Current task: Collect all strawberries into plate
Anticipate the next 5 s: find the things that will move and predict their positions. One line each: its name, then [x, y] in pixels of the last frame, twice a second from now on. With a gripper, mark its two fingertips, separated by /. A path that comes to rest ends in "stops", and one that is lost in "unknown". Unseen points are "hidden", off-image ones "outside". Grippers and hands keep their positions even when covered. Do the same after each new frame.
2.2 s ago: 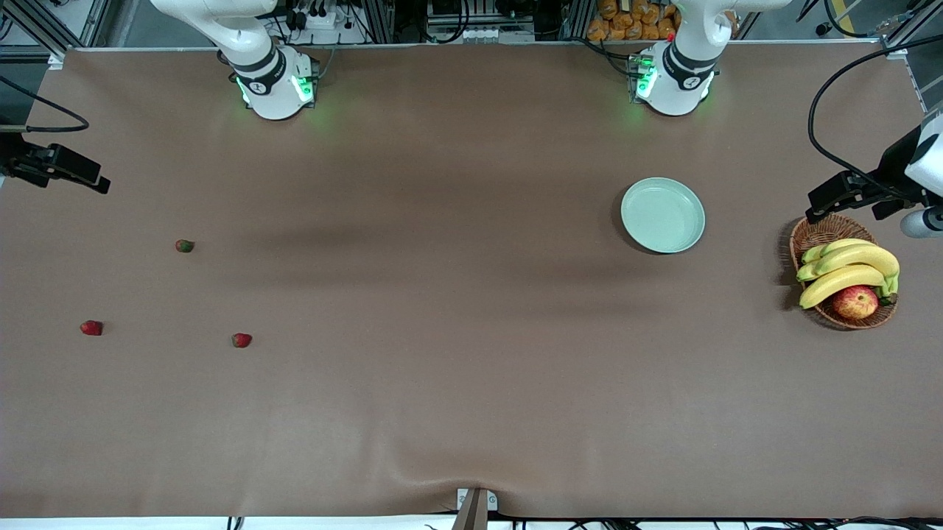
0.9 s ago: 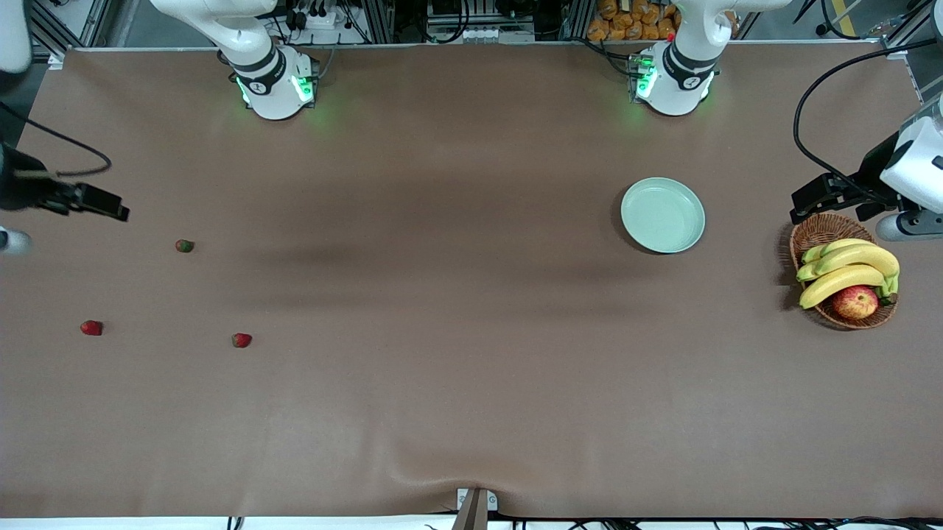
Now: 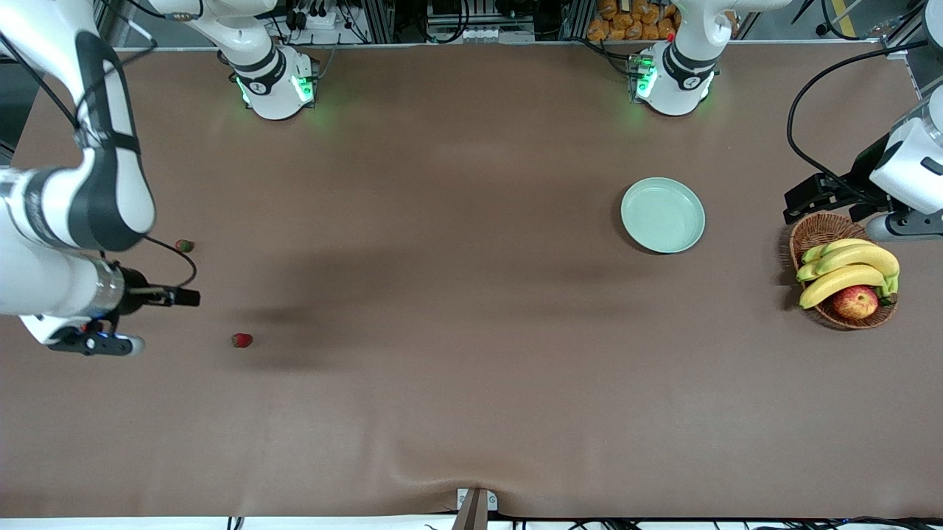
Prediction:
red strawberry: [242, 340] [242, 340] hidden hidden hidden hidden hidden hidden [326, 319] hidden hidden
robot's right gripper: [148, 295]/[195, 299] [175, 318]/[219, 321] [199, 339]/[240, 343] [217, 333]/[255, 338] [219, 335]/[256, 340] [226, 336]/[253, 340] [236, 332]/[249, 334] [262, 332]/[277, 331] [388, 309]/[403, 305] [462, 321]/[476, 317] [493, 314]/[508, 311]

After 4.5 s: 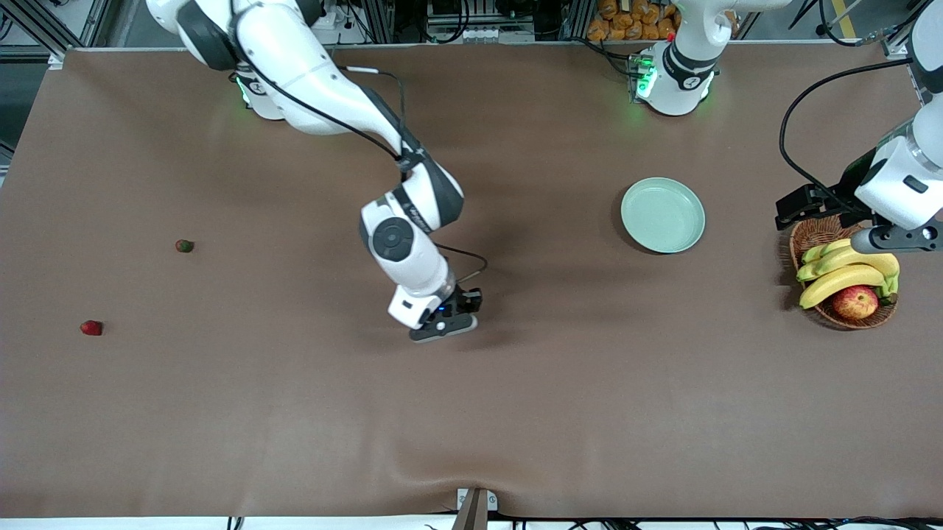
robot's left gripper: [780, 225]/[839, 223] [777, 227]/[835, 225] [766, 228]/[824, 227] [710, 242]/[765, 242] [629, 266]/[681, 268] [577, 293]/[625, 298] [545, 310]/[590, 317] [513, 313]/[554, 322] [486, 313]/[525, 322] [484, 314]/[518, 323] [483, 315]/[513, 323]
robot's right gripper: [457, 320]/[470, 317] [493, 314]/[507, 311] [481, 322]/[518, 314] [412, 320]/[457, 318] [329, 318]/[374, 325] [260, 304]/[303, 315] [175, 284]/[215, 294] [138, 260]/[175, 269] [154, 243]/[189, 246] stops

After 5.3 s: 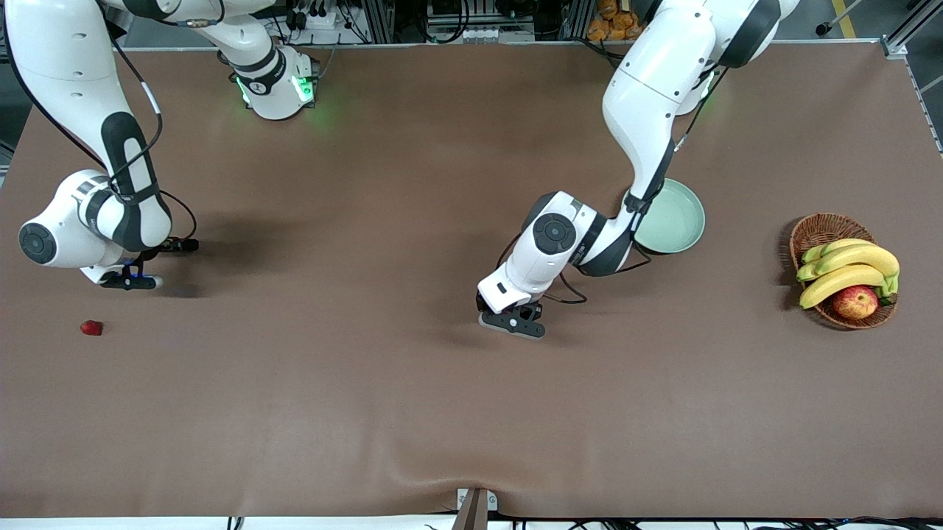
robot's left gripper: [488, 317]/[508, 323] [489, 317]/[509, 323] [493, 323]/[505, 327] [527, 315]/[540, 318] [568, 289]/[582, 291] [595, 259]/[609, 260] [623, 240]/[637, 240] [647, 228]/[660, 228] [657, 222]/[670, 221] [649, 223]/[671, 222] [646, 236]/[685, 234]
robot's right gripper: [166, 242]/[194, 243] [176, 243]/[189, 243] [191, 274]/[205, 272] [260, 315]/[274, 308] [347, 311]/[360, 301] [412, 297]/[426, 290] [451, 282]/[465, 277] [461, 275]/[477, 270] [449, 284]/[486, 275] [343, 322]/[386, 319] [194, 340]/[235, 345]

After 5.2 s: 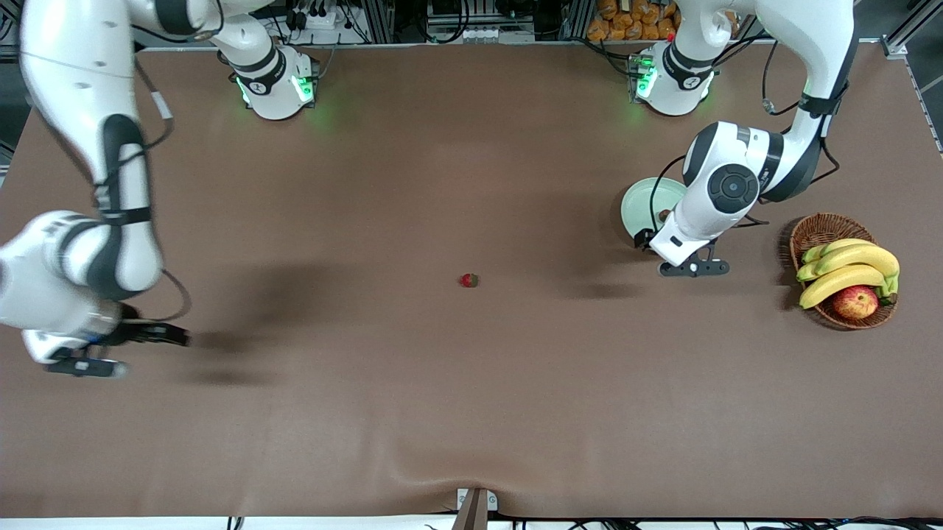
bright red strawberry: hidden [91, 328] [91, 328] [91, 328] [91, 328] [91, 328] [86, 335] [81, 345] [100, 367] [179, 371] [249, 364]
robot's left gripper: [645, 247]/[686, 246] [594, 271]/[637, 276] [536, 284]/[578, 293] [483, 275]/[523, 281] [460, 276]/[498, 283] [455, 278]/[487, 284] [452, 275]/[478, 280] [458, 277]/[472, 280] [460, 282]/[473, 285] [492, 285]/[506, 286] [551, 281]/[565, 281]
robot's right gripper: [146, 338]/[186, 342] [60, 323]/[103, 313] [51, 328]/[93, 305] [54, 343]/[90, 313] [62, 348]/[96, 318] [62, 350]/[96, 319] [77, 341]/[88, 331] [76, 351]/[87, 340] [96, 376]/[107, 362] [172, 384]/[180, 369] [293, 362]/[301, 347]

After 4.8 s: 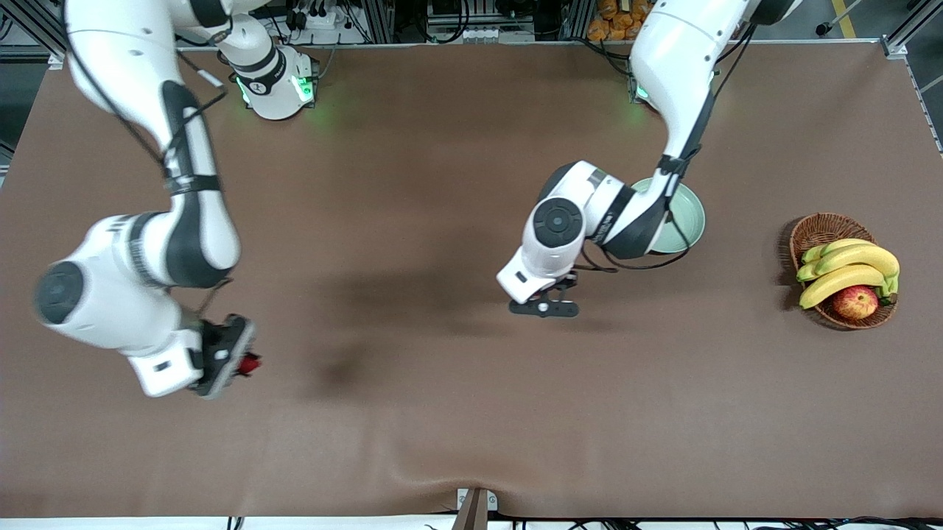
bright red strawberry: [249, 364] hidden hidden hidden hidden hidden [482, 268] [482, 268] [482, 268] hidden hidden
robot's left gripper: [530, 287]/[544, 288] [586, 270]/[601, 270] [625, 252]/[639, 252] [637, 232]/[651, 232] [644, 222]/[658, 223] [638, 225]/[674, 224] [626, 251]/[666, 252] [579, 275]/[620, 280] [519, 281]/[559, 286] [479, 269]/[517, 275] [465, 264]/[501, 270]
robot's right gripper: [247, 373]/[255, 358] [355, 344]/[363, 331] [417, 319]/[427, 308] [458, 289]/[469, 282] [470, 271]/[486, 265] [457, 279]/[493, 266] [401, 297]/[443, 288] [320, 298]/[367, 293] [206, 284]/[257, 284] [98, 251]/[151, 251] [74, 209]/[129, 209]

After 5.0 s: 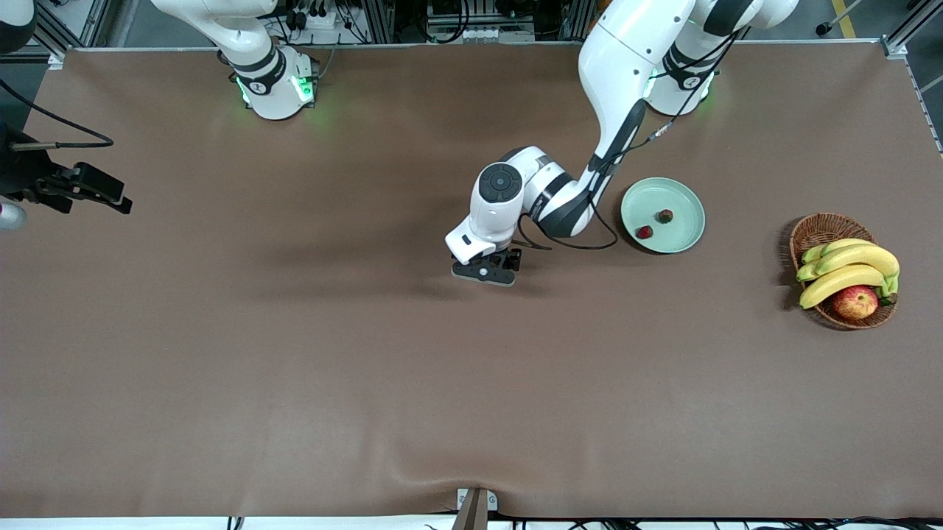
robot's left gripper: [465, 264]/[501, 270] [468, 263]/[498, 269] [472, 265]/[495, 269] [478, 271]/[492, 274] [507, 284]/[523, 285] [556, 284]/[572, 285] [611, 274]/[627, 274] [637, 252]/[653, 253] [650, 241]/[666, 242] [660, 230]/[675, 231] [669, 231]/[699, 233]
robot's right gripper: [73, 209]/[129, 209] [68, 199]/[124, 204] [67, 198]/[122, 203] [56, 193]/[114, 198] stops

